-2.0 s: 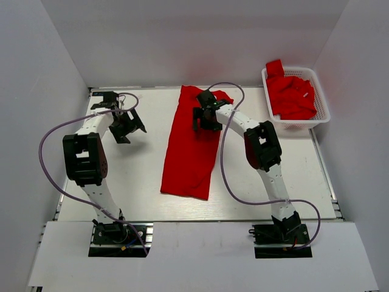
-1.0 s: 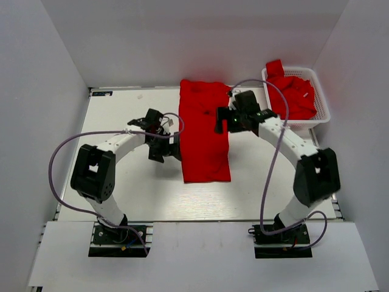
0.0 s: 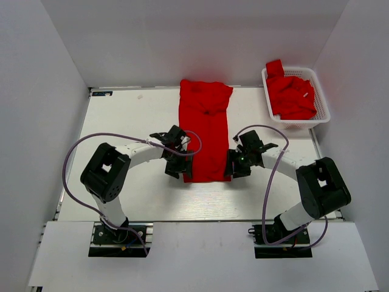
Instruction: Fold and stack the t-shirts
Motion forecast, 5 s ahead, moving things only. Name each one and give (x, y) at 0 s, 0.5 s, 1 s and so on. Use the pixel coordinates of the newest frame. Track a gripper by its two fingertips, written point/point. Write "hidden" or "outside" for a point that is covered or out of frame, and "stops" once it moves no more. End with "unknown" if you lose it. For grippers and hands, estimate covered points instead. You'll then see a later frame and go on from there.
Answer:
red t-shirt: (204, 131) (207, 134) (209, 139) (210, 136) (209, 128) (209, 123) (208, 121) stops
robot's left gripper: (179, 178)/(192, 178) (186, 183)/(186, 183) (184, 191)/(184, 191) (192, 177)/(192, 177) (190, 151)/(190, 151) (191, 133)/(191, 133) (188, 126)/(188, 126) (189, 125)/(189, 125) (179, 117)/(194, 111) (168, 114)/(184, 109) (180, 151)/(196, 151)
robot's right gripper: (224, 175)/(233, 176) (229, 178)/(229, 178) (234, 189)/(234, 189) (232, 179)/(232, 179) (232, 154)/(232, 154) (231, 133)/(231, 133) (230, 125)/(230, 125) (228, 124)/(228, 124) (222, 108)/(234, 114) (229, 109)/(243, 116) (229, 148)/(244, 152)

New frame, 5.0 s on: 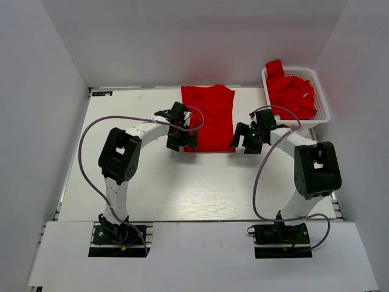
red t-shirt: (208, 119) (208, 119) (210, 121) (207, 137) (209, 142) (208, 136) (207, 130) (206, 127) (205, 124) stops
robot's left gripper: (180, 151)/(196, 150) (184, 152)/(195, 151) (190, 153)/(190, 153) (187, 171)/(187, 171) (188, 170)/(188, 170) (193, 136)/(193, 136) (185, 120)/(185, 120) (184, 113)/(184, 113) (185, 106)/(185, 106) (169, 102)/(184, 97) (171, 113)/(187, 111)
robot's right gripper: (230, 147)/(244, 151) (227, 148)/(239, 151) (231, 155)/(231, 155) (236, 167)/(236, 167) (240, 173)/(240, 173) (237, 141)/(237, 141) (236, 117)/(236, 117) (233, 111)/(233, 111) (232, 110)/(232, 110) (222, 94)/(235, 98) (230, 108)/(244, 111)

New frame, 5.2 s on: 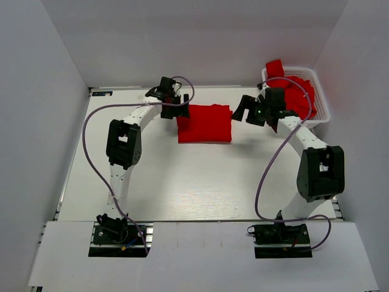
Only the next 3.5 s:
red t-shirt: (204, 123) (204, 123) (188, 120) (153, 113) (121, 106) (114, 106) stops
robot's left gripper: (173, 118)/(189, 117) (180, 123)/(184, 123) (172, 117)/(172, 117) (133, 102)/(133, 102) (100, 94)/(100, 94) (88, 91)/(105, 93) (105, 83)/(124, 81) (167, 146)/(185, 148)
robot's right gripper: (232, 117)/(246, 120) (238, 128)/(253, 131) (251, 129)/(268, 134) (253, 132)/(271, 138) (253, 125)/(270, 131) (252, 122)/(269, 128) (251, 125)/(269, 131) (244, 144)/(260, 149)

